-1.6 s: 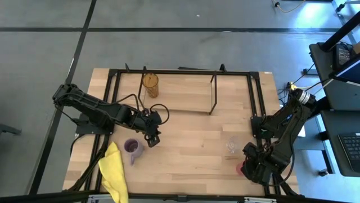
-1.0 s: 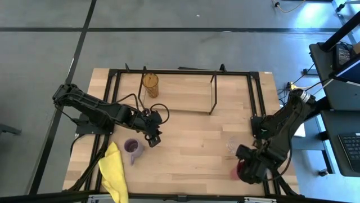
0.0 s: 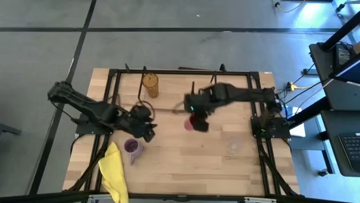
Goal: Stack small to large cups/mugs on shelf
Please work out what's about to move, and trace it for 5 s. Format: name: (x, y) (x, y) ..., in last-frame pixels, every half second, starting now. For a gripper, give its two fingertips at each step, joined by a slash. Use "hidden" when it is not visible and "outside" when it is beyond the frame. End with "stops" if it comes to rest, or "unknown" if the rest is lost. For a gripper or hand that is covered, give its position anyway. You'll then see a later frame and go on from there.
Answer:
pink plastic cup: (192, 123) (180, 106) (168, 89) (169, 88) (172, 88) (171, 88) (170, 88) (171, 88) (172, 88) (171, 89) (169, 90)
robot's left gripper: (155, 121)/(158, 125) (134, 109)/(138, 113) (125, 103)/(129, 107) (125, 101)/(129, 105) (126, 101)/(130, 104) stops
robot's right gripper: (196, 114)/(196, 114) (178, 103)/(178, 102) (174, 84)/(174, 84) (175, 82)/(175, 81) (178, 83)/(179, 82) (177, 82)/(178, 82) (178, 84)/(178, 83) (177, 83)/(177, 83) (175, 83)/(177, 81) (173, 83)/(174, 82) (171, 82)/(171, 81)

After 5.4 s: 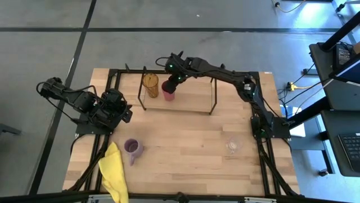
robot's left gripper: (128, 103)/(132, 106) (128, 103)/(132, 106) (128, 103)/(132, 106) (128, 103)/(132, 106) (128, 103)/(132, 106) (128, 103)/(132, 106) (132, 136)/(133, 141) (128, 140)/(129, 146) (123, 135)/(125, 140) (126, 136)/(129, 142) (126, 140)/(129, 145)
robot's right gripper: (169, 82)/(170, 81) (166, 81)/(167, 80) (169, 81)/(170, 81) (170, 81)/(171, 80) (169, 81)/(171, 78) (163, 85)/(165, 82) (155, 112)/(155, 107) (161, 97)/(162, 91) (161, 98)/(162, 92) (162, 94)/(163, 89) (164, 95)/(164, 90)

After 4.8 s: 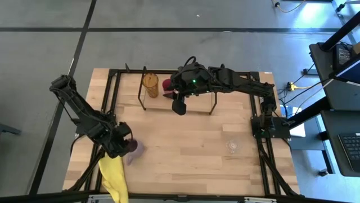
lavender mug: (134, 150) (134, 150) (146, 149) (162, 144) (177, 140) (187, 138) (188, 140) (187, 138) (185, 134) stops
robot's left gripper: (126, 136)/(129, 142) (130, 140)/(132, 143) (141, 136)/(142, 137) (160, 130)/(160, 131) (181, 127)/(181, 128) (186, 126)/(187, 127) (185, 128)/(185, 129) (185, 127)/(187, 130) (177, 119)/(180, 122) (162, 107)/(164, 111) (145, 123)/(147, 127)
robot's right gripper: (163, 95)/(164, 90) (163, 93)/(164, 89) (167, 85)/(168, 81) (210, 48)/(214, 44) (225, 47)/(229, 44) (223, 49)/(228, 46) (215, 57)/(219, 54) (215, 58)/(219, 54) (219, 76)/(223, 73) (201, 121)/(204, 118) (190, 134)/(193, 132)

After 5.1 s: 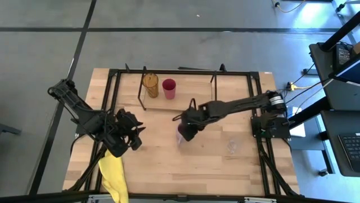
lavender mug: (183, 133) (179, 133) (178, 133) (179, 134) (181, 134) (183, 133) (189, 118) (190, 102) (187, 90) stops
robot's left gripper: (143, 124)/(145, 127) (142, 125)/(144, 128) (139, 121)/(141, 125) (137, 121)/(139, 125) (136, 122)/(138, 125) (137, 121)/(139, 124) (137, 120)/(139, 123) (138, 121)/(140, 125) (139, 119)/(142, 122) stops
robot's right gripper: (190, 132)/(193, 129) (187, 131)/(190, 128) (183, 131)/(186, 129) (182, 132)/(186, 130) (186, 127)/(187, 125) (187, 126)/(188, 125) (192, 114)/(193, 113) (197, 90)/(197, 89) (193, 82)/(194, 82) stops

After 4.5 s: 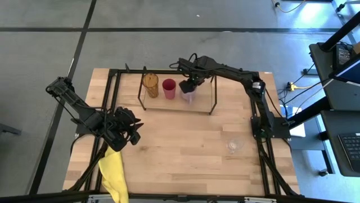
small clear glass: (233, 145) (233, 145) (233, 145) (233, 145) (233, 145) (233, 145) (233, 145) (233, 145) (234, 145) (235, 145) (228, 138)
robot's right gripper: (194, 84)/(195, 84) (192, 84)/(193, 84) (191, 85)/(193, 84) (188, 86)/(192, 83) (198, 76)/(202, 72) (216, 106)/(220, 102) (240, 126)/(245, 125) (245, 136)/(250, 136) (242, 141)/(247, 140) (240, 142)/(244, 142) (239, 140)/(239, 140)

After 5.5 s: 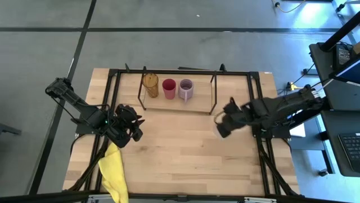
small clear glass: (220, 130) (203, 106) (202, 98) (202, 90) (203, 90) stops
robot's left gripper: (142, 117)/(145, 120) (142, 117)/(145, 120) (142, 117)/(145, 120) (142, 117)/(145, 120) (142, 117)/(144, 120) (142, 117)/(144, 120) (142, 117)/(144, 120) (143, 115)/(145, 118) (136, 112)/(138, 114) (136, 116)/(136, 116) (115, 121)/(114, 123)
robot's right gripper: (227, 126)/(227, 126) (208, 100)/(208, 100) (207, 87)/(207, 87) (205, 85)/(205, 85) (207, 87)/(207, 87) (207, 86)/(208, 85) (204, 77)/(205, 76) (211, 65)/(212, 63) (230, 98)/(232, 97) (217, 126)/(217, 124) (231, 141)/(229, 138)

